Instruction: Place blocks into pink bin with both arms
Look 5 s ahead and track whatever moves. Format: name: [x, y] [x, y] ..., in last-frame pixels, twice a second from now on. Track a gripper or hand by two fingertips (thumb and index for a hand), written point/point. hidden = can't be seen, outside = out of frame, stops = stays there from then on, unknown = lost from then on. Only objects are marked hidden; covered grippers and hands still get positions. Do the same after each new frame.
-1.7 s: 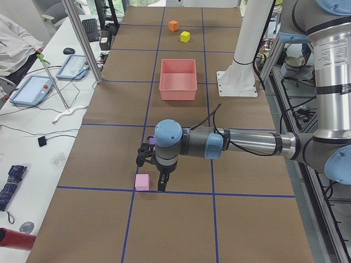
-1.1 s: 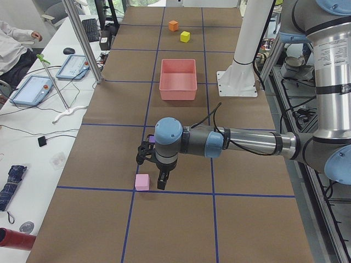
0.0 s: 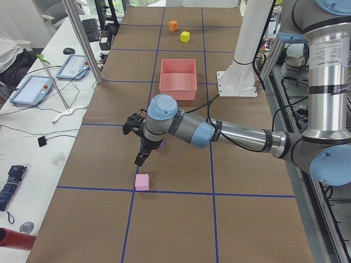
purple block: [156, 141] [156, 141] [156, 141] [156, 141] [156, 141] [157, 139] [158, 138] [158, 130] [155, 103] [159, 83] [167, 73]
robot's left gripper: [140, 164]/[151, 148] [132, 151]/[145, 138] [142, 139]/[155, 130] [147, 141]/[160, 134] [148, 143]/[161, 135] [149, 145]/[162, 138] [153, 144]/[164, 136] [154, 135]/[161, 130] [149, 106]/[155, 99] [157, 81]/[161, 74] [165, 75]/[169, 65]
robot's right gripper: [174, 1]/outside [173, 1]/outside [173, 1]/outside [173, 1]/outside [173, 1]/outside [173, 1]/outside [173, 1]/outside [173, 1]/outside [173, 1]/outside [172, 3]/outside [171, 9]/[169, 5]

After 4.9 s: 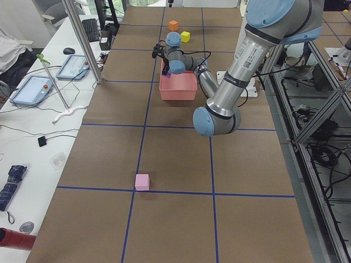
purple block: [167, 73] hidden hidden hidden hidden hidden hidden [169, 83] stops
yellow block: [185, 37] [185, 37] [185, 37] [185, 37] [185, 37] [185, 37] [183, 36] [179, 35] [176, 39] [174, 44] [178, 55]
human hand on the right: outside outside outside [33, 32]/[38, 36] [34, 31]/[37, 34] [36, 35]/[40, 39] [38, 38]/[42, 42] stops
robot's left gripper: [165, 75]/[168, 67] [162, 82]/[170, 73] [145, 102]/[157, 95] [139, 109]/[152, 102] [139, 110]/[152, 102] [139, 109]/[152, 102] [139, 109]/[152, 102] [135, 113]/[149, 106] [120, 137]/[136, 130] [113, 153]/[131, 146] [112, 162]/[130, 154]
robot's right gripper: [170, 8]/[169, 4] [174, 12]/[171, 9] [183, 21]/[177, 19] [186, 30]/[179, 26] [188, 35]/[181, 31] [189, 39]/[182, 35] [187, 40]/[182, 38] [183, 38]/[179, 36] [175, 41]/[174, 39] [175, 49]/[175, 45] [177, 60]/[179, 55]

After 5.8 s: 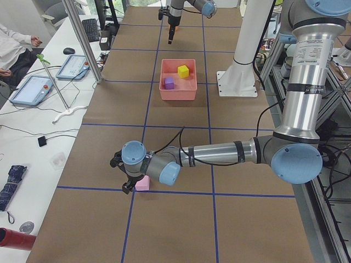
pink block: [142, 182] [142, 182] [142, 182] [142, 182] [142, 179] [140, 171] [139, 163] [146, 137] [154, 108] [163, 79] [169, 76]
robot's left gripper: [130, 189]/[143, 174] [137, 191]/[143, 173] [140, 188]/[144, 171] [140, 188]/[144, 172] [141, 189]/[145, 174] [141, 190]/[145, 177] [139, 172]/[143, 162] [137, 129]/[140, 120] [150, 97]/[152, 89] [163, 79]/[164, 72] [176, 75]/[178, 65]
robot's right gripper: [170, 45]/[171, 38] [162, 29]/[162, 22] [161, 19]/[158, 13] [161, 17]/[158, 11] [162, 17]/[159, 11] [162, 17]/[159, 11] [163, 16]/[159, 10] [165, 13]/[161, 7] [168, 13]/[163, 8] [172, 12]/[168, 7] [179, 13]/[174, 8]

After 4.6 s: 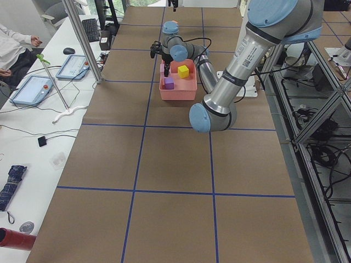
pink block: [165, 70] [171, 79] [177, 88] stops
orange block: [173, 26] [173, 26] [173, 26] [173, 26] [173, 26] [173, 26] [173, 26] [170, 26] [165, 27] [165, 34] [167, 43]
robot's left gripper: [166, 77]/[167, 70] [178, 75]/[180, 65] [179, 76]/[182, 65] [179, 76]/[182, 65] [179, 76]/[182, 65] [179, 76]/[181, 66] [178, 77]/[181, 66] [176, 80]/[180, 70] [164, 97]/[171, 87] [147, 121]/[158, 111] [133, 143]/[146, 132]
robot's right gripper: [174, 12]/[170, 7] [180, 13]/[175, 8] [176, 16]/[170, 11] [176, 20]/[170, 16] [175, 23]/[169, 19] [176, 25]/[170, 22] [176, 28]/[171, 24] [174, 28]/[170, 25] [167, 28]/[164, 26] [163, 34]/[162, 31] [167, 45]/[166, 42]

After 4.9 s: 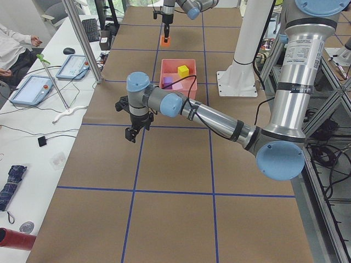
orange block: [165, 41] [176, 55] [179, 65] [182, 74] [183, 78] stops
human hand on the left: [10, 70]/[13, 73] [10, 70]/[13, 73] [10, 70]/[13, 73] [9, 70]/[14, 73] [9, 70]/[15, 72] [10, 70]/[16, 73] [10, 70]/[16, 73] [9, 70]/[11, 72] [8, 70]/[10, 73] [7, 65]/[9, 69] [5, 47]/[8, 50]
human hand on the right: [38, 38]/[42, 42] [38, 38]/[42, 42] [38, 38]/[42, 42] [38, 38]/[42, 42] [38, 37]/[43, 42] [38, 37]/[44, 41] [38, 36]/[44, 41] [38, 37]/[45, 42] [38, 36]/[44, 42] [35, 34]/[40, 39] [23, 28]/[25, 29]
robot's left gripper: [134, 141]/[147, 130] [132, 145]/[146, 134] [134, 147]/[147, 135] [136, 155]/[148, 141] [141, 171]/[151, 155] [151, 188]/[157, 168] [152, 187]/[157, 167] [154, 189]/[159, 169] [161, 192]/[165, 172] [165, 195]/[169, 174] [166, 196]/[169, 175]
robot's right gripper: [165, 43]/[165, 40] [176, 59]/[176, 55] [182, 65]/[183, 58] [173, 55]/[174, 48] [157, 31]/[157, 25] [152, 12]/[150, 7] [161, 4]/outside [173, 1]/outside [178, 1]/outside stops

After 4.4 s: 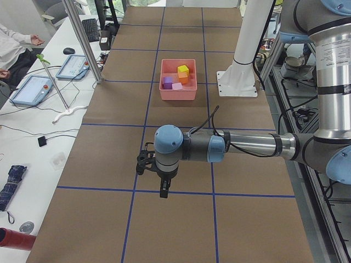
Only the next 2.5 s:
human hand on the left: [8, 71]/[9, 74] [6, 52]/[8, 55] [4, 33]/[7, 37] [2, 18]/[5, 22] outside outside
human hand on the right: [38, 36]/[44, 42] [26, 30]/[29, 32] [14, 23]/[14, 23] [5, 18]/[2, 15] outside outside

